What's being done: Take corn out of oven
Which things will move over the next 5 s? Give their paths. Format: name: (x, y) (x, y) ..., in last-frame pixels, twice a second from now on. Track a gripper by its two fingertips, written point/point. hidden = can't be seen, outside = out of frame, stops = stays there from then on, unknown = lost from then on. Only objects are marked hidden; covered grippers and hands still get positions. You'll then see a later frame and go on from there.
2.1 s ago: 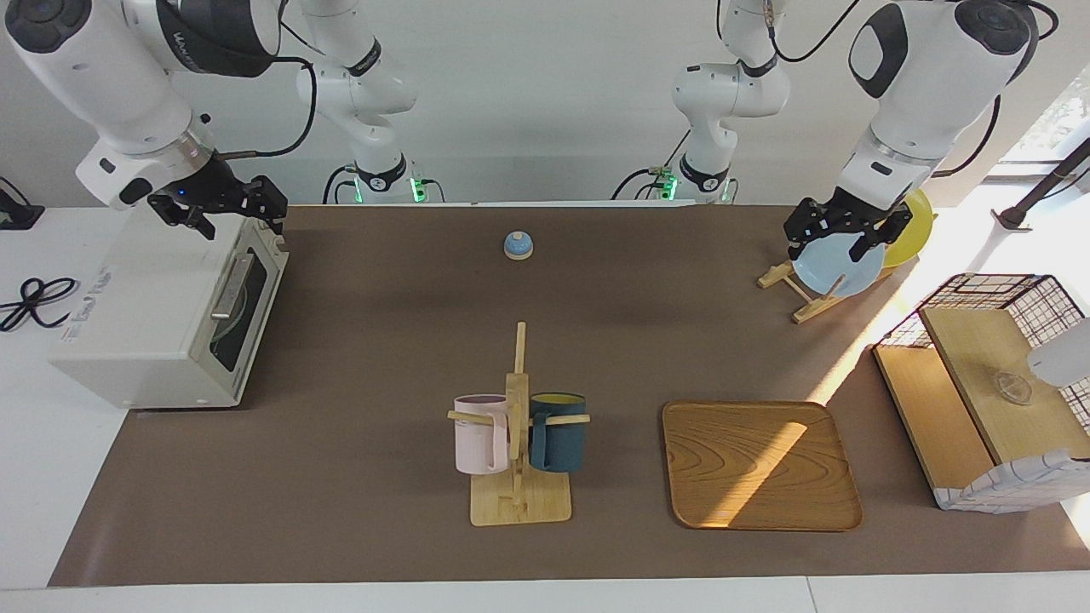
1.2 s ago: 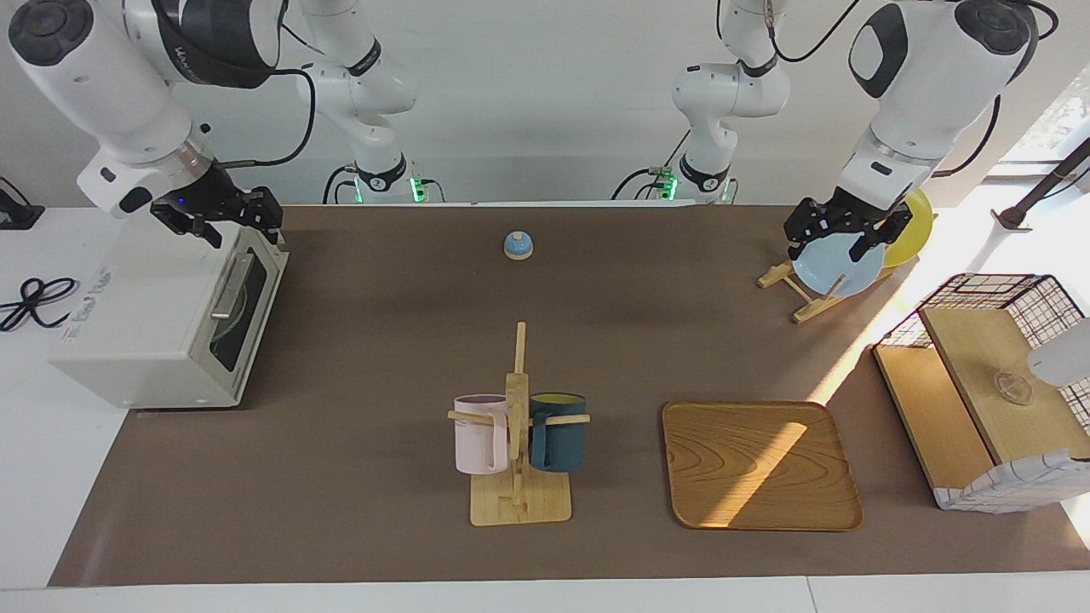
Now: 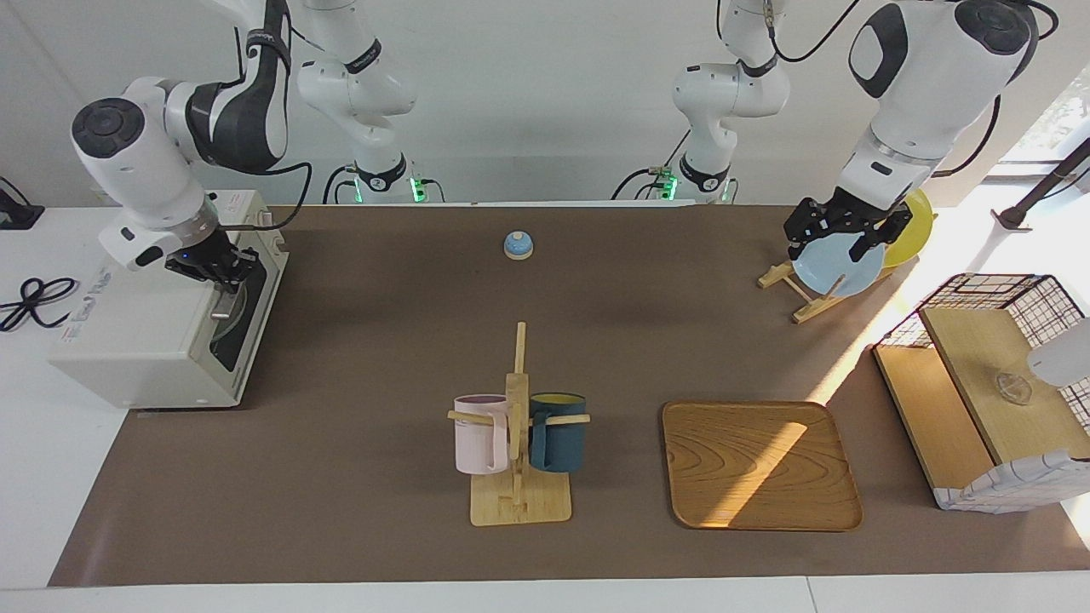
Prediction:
oven door with glass window: (242, 310) (243, 310) (274, 317) (293, 331) stops
pale green plate: hidden hidden (218, 308) (230, 312) (233, 313) (233, 313) (238, 314) (242, 317) (297, 322) (389, 321) (455, 323)
yellow corn cob: hidden hidden (220, 303) (235, 305) (245, 308) (245, 308) (246, 308) (250, 311) (299, 317) (384, 316) (453, 319)
robot's right gripper: (232, 289)/(232, 289) (238, 291)/(239, 291) (301, 310)/(302, 310) (337, 335)/(338, 335) (347, 346)/(347, 346) (332, 337)/(357, 336) (282, 309)/(311, 311) (287, 313)/(302, 313) (338, 312)/(339, 311) (470, 310)/(471, 311) (535, 332)/(542, 333)

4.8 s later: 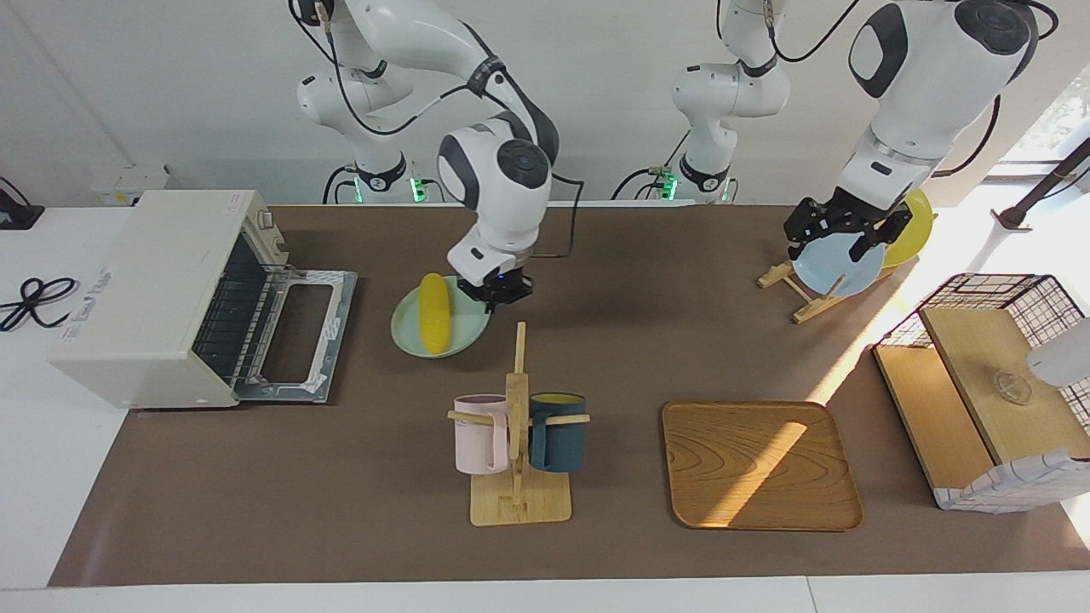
oven door with glass window: (298, 335) (298, 335) (298, 335) (298, 335) (294, 333) (248, 310) stops
pale green plate: (439, 318) (492, 334) stops
yellow corn cob: (434, 313) (496, 331) (496, 332) (496, 332) (496, 332) (496, 332) (496, 332) (496, 334) (519, 331) (636, 344) (727, 386)
robot's left gripper: (797, 256)/(854, 257) (797, 256)/(854, 257) (703, 250)/(759, 252) (559, 254)/(609, 258) (510, 270)/(559, 275) (465, 293)/(509, 298) (470, 320)/(514, 325) (476, 335)/(510, 339) (501, 334)/(529, 335) (610, 343)/(640, 341) (742, 422)/(772, 420)
robot's right gripper: (536, 326)/(537, 326) (519, 327)/(539, 330) (429, 344)/(430, 344) (360, 345)/(361, 345) (339, 335)/(339, 335) (248, 290)/(248, 290) (241, 281)/(263, 281) (210, 239)/(273, 238) (220, 237)/(282, 234) (238, 234)/(300, 230) (234, 234)/(296, 230)

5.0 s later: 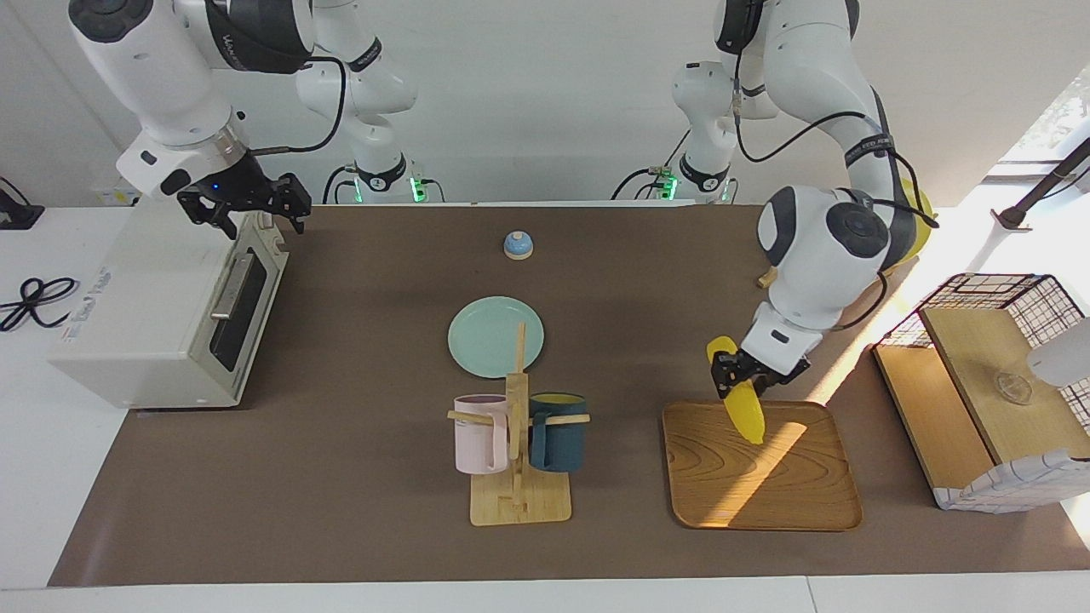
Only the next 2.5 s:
yellow corn cob: (736, 390) (764, 472) stops
robot's left gripper: (746, 431)/(776, 430) (756, 484)/(785, 483) (754, 462)/(807, 463) (807, 346)/(865, 346) (808, 236)/(863, 234) (775, 233)/(828, 233)

